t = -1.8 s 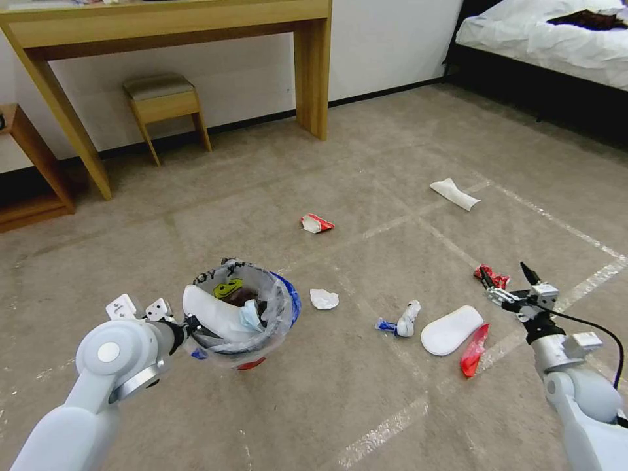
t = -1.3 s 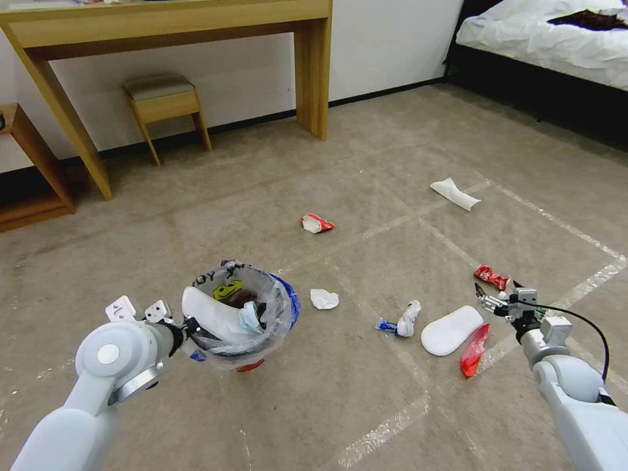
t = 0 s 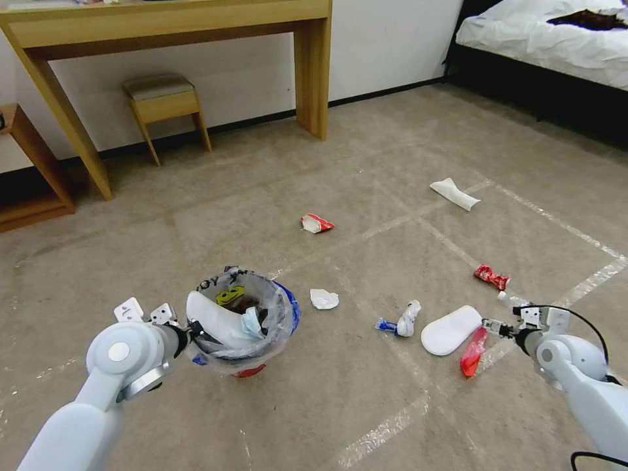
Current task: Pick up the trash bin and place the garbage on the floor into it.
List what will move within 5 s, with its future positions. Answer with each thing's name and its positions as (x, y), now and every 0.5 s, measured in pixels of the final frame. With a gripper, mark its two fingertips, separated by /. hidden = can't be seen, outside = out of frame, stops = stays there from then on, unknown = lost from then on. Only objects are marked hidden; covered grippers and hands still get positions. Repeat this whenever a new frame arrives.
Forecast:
robot's right gripper: (523, 328)/(485, 318) (522, 340)/(485, 328) (526, 354)/(488, 341) (518, 360)/(483, 348) (504, 363)/(471, 352) (497, 362)/(465, 350) (494, 359)/(462, 347) (500, 358)/(467, 346) (498, 359)/(467, 347) (498, 362)/(470, 351) (487, 361)/(472, 355)

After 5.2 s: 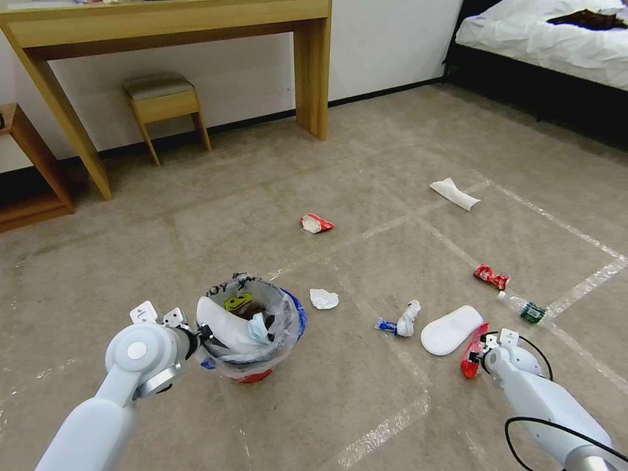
red trash bin with plastic liner: (250, 327) (251, 327) (251, 326) (250, 327) (249, 329) (254, 330) (256, 330) (257, 333) stops
long red plastic wrapper: (475, 351) (469, 350) (467, 335) (476, 244) (474, 158) (376, 144) (269, 220) (247, 247) (239, 266) (246, 270) (247, 262)
robot's right gripper: (483, 360)/(472, 356) (471, 356)/(470, 356) (470, 341)/(470, 341) (492, 296)/(492, 296) (468, 167)/(468, 167) (373, 164)/(373, 164) (275, 238)/(275, 238) (244, 257)/(244, 258) (254, 284)/(254, 284) (263, 289)/(263, 289) (257, 274)/(257, 274)

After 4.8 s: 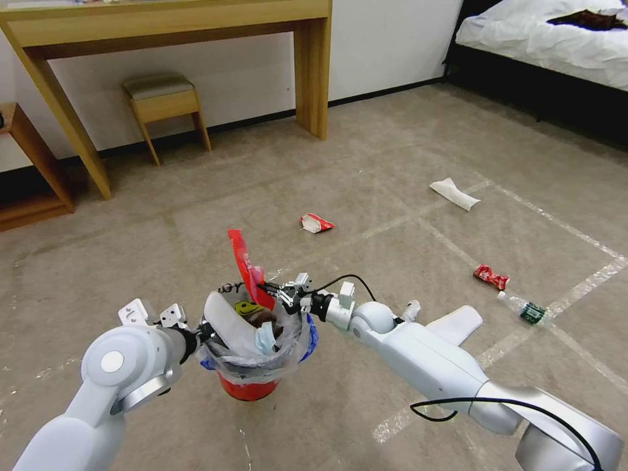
red trash bin with plastic liner: (257, 339) (259, 336) (258, 334) (258, 333) (259, 332) (260, 331) (260, 329) (258, 328) (257, 328) (255, 326) (251, 327)
long red plastic wrapper: (250, 272) (243, 247) (246, 255) (251, 265) (251, 275) (243, 281) (240, 288) (240, 294) (239, 296) (237, 294) (234, 295)
robot's right gripper: (261, 284)/(261, 284) (256, 261)/(256, 261) (259, 265)/(259, 265) (267, 281)/(267, 281) (270, 286)/(270, 287) (262, 286)/(262, 286) (259, 280)/(253, 298) (271, 272)/(259, 306) (293, 174)/(275, 206) (406, 101)/(375, 121) (489, 152)/(444, 161)

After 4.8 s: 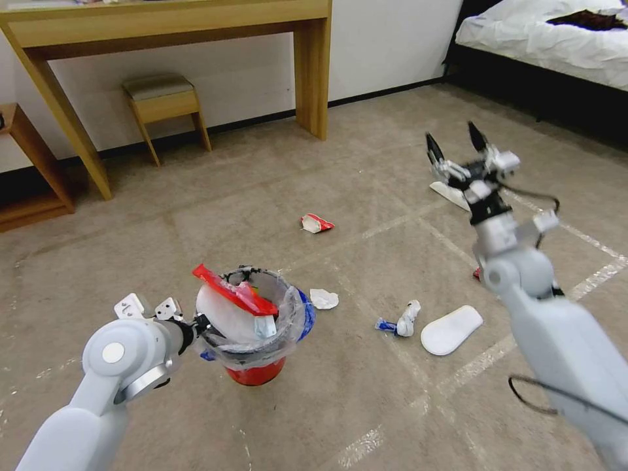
red trash bin with plastic liner: (254, 325) (247, 331) (240, 337) stops
long red plastic wrapper: (237, 292) (230, 298) (223, 304) (224, 305) (227, 305) stops
robot's left gripper: (209, 326)/(211, 325) (200, 332)/(202, 331) (190, 342)/(192, 341) (194, 341)/(196, 340) (196, 340)/(198, 339) stops
robot's right gripper: (471, 120)/(429, 131) (529, 197)/(478, 198) (556, 260)/(499, 258) (565, 270)/(505, 267) (574, 274)/(514, 270) (570, 275)/(511, 272) (567, 274)/(509, 270) (563, 273)/(505, 270) (563, 270)/(505, 267) stops

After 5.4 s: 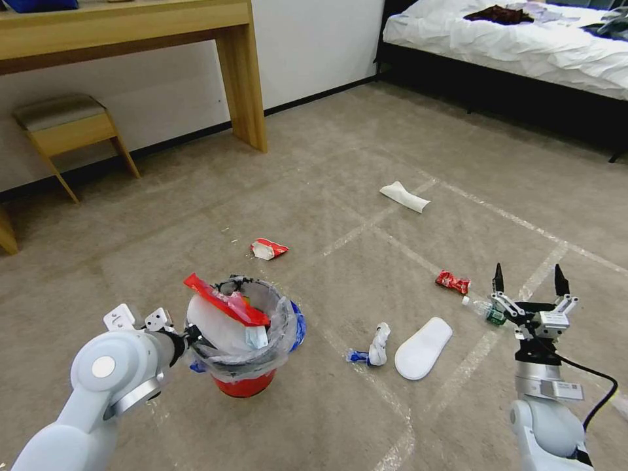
robot's right gripper: (560, 268)/(501, 266) (563, 269)/(503, 267) (562, 268)/(502, 267) (554, 270)/(495, 270) (553, 272)/(495, 271) (552, 273)/(495, 272) (547, 271)/(491, 269) (545, 270)/(489, 269) (549, 267)/(493, 266) (539, 265)/(486, 265) (495, 261)/(452, 267)

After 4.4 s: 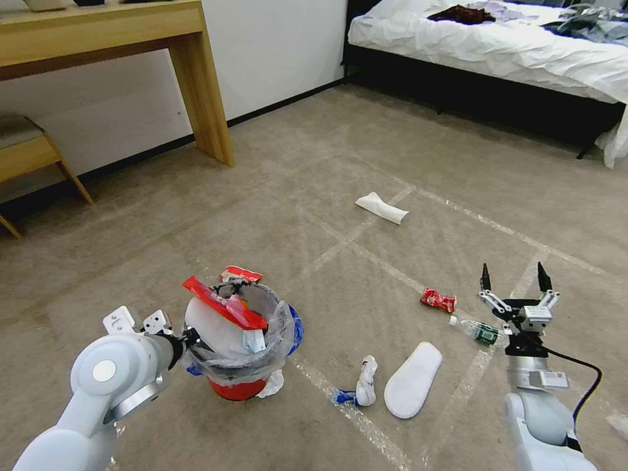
robot's right gripper: (544, 266)/(489, 266) (512, 258)/(467, 260) (452, 275)/(422, 298) (441, 293)/(430, 329) (447, 329)/(453, 368) (459, 343)/(472, 383) (460, 334)/(468, 373) (447, 326)/(446, 362) (431, 333)/(424, 364) (436, 345)/(431, 378) (442, 350)/(440, 382)

